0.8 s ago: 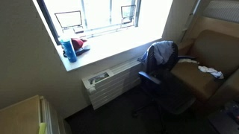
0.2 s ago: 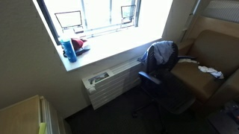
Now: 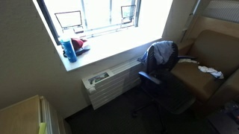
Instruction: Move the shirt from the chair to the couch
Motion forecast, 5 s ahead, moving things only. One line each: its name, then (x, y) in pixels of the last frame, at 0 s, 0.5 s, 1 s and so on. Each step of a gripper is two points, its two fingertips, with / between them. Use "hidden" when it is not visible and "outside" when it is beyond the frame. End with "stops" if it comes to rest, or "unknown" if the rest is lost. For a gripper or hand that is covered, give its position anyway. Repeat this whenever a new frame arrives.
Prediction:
robot gripper: outside outside outside (207, 58)/(205, 56) (192, 61)/(189, 58) (187, 60)/(184, 56) (177, 59)/(175, 53) (172, 62)/(170, 54) (165, 63)/(163, 55) (163, 64)/(162, 58) (162, 64)/(162, 60)

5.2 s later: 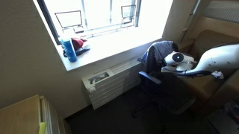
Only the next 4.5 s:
blue shirt: (158, 53) (158, 52) (156, 52) (184, 47) (202, 50) (218, 55) (228, 60) (228, 64) (228, 68) (228, 70)
robot gripper: (161, 64)/(162, 62) (164, 55)/(165, 54) (173, 38)/(173, 37) (194, 28)/(195, 27) outside outside outside outside outside outside

